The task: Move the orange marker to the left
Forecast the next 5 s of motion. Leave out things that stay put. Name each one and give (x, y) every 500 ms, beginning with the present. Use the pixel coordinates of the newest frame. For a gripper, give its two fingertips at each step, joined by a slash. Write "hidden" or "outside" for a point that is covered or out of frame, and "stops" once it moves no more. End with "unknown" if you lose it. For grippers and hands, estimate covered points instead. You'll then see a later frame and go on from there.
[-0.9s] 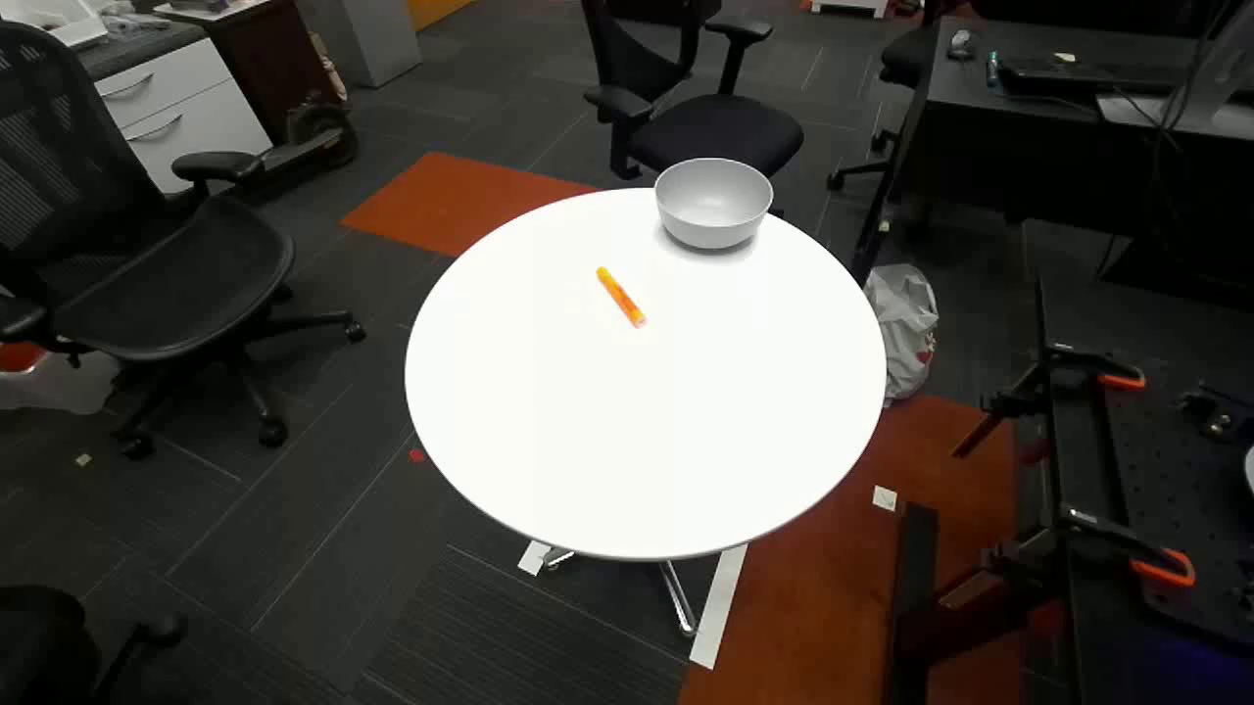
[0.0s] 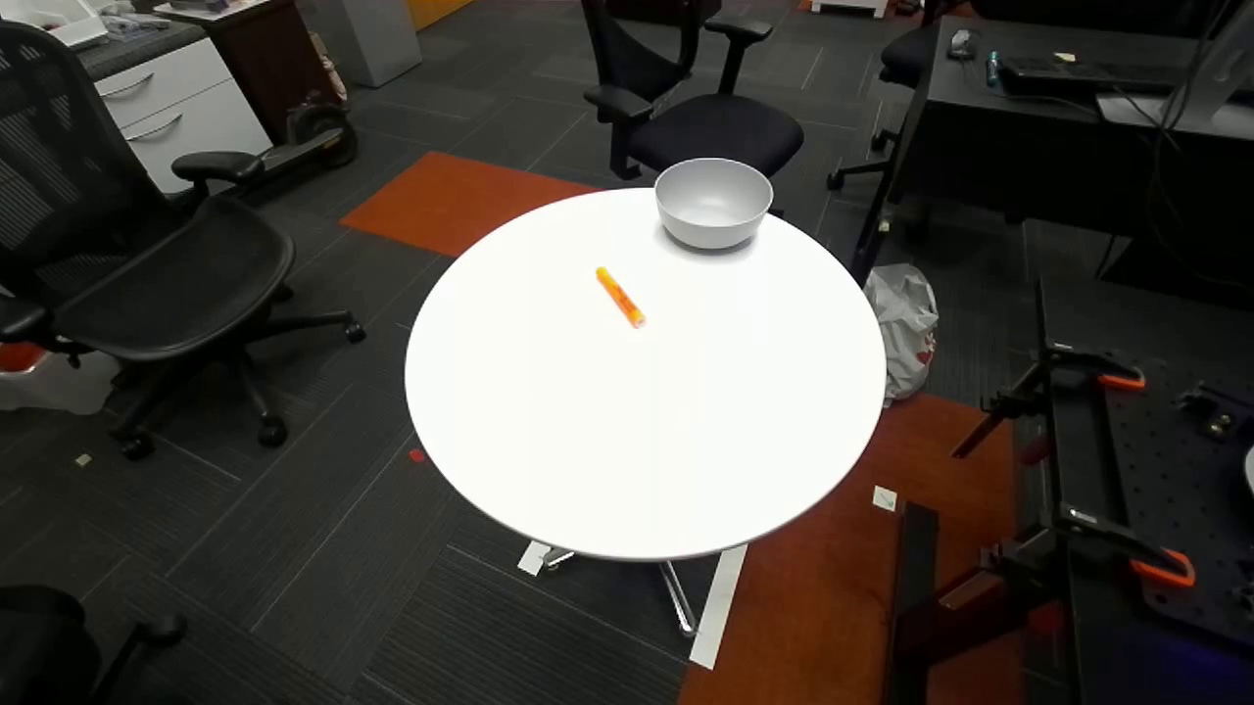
gripper: outside (945, 107)/(859, 133) (792, 136)/(706, 159) (737, 184)/(659, 210) (698, 219)/(627, 242) (680, 238)/(611, 261) (682, 242)/(614, 264) (666, 254)/(603, 274) (656, 267)/(596, 288) (649, 280)/(602, 299) (631, 292)/(617, 297)

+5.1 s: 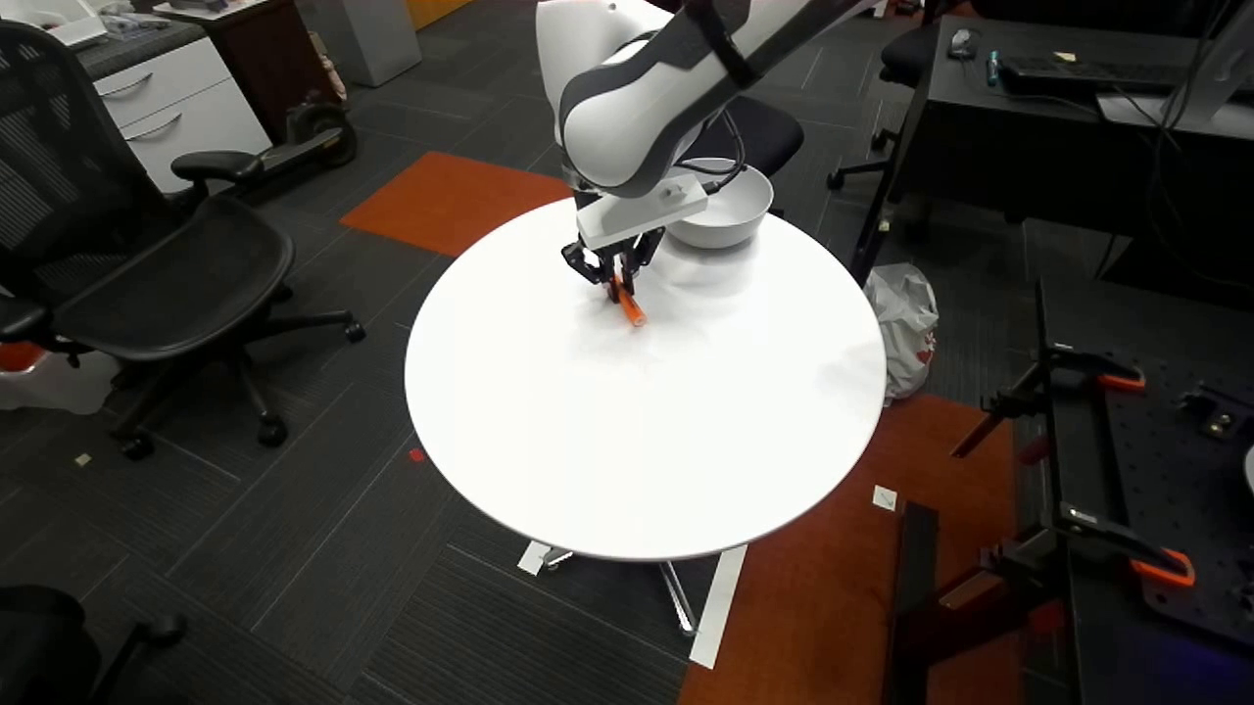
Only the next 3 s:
orange marker: (623, 296) (598, 325) (572, 386) (564, 399) stops
gripper: (628, 292)/(616, 296) (601, 316)/(588, 320) (575, 377)/(561, 383) (570, 396)/(550, 407) (567, 376)/(507, 407) (576, 347)/(490, 382) (601, 333)/(509, 369)

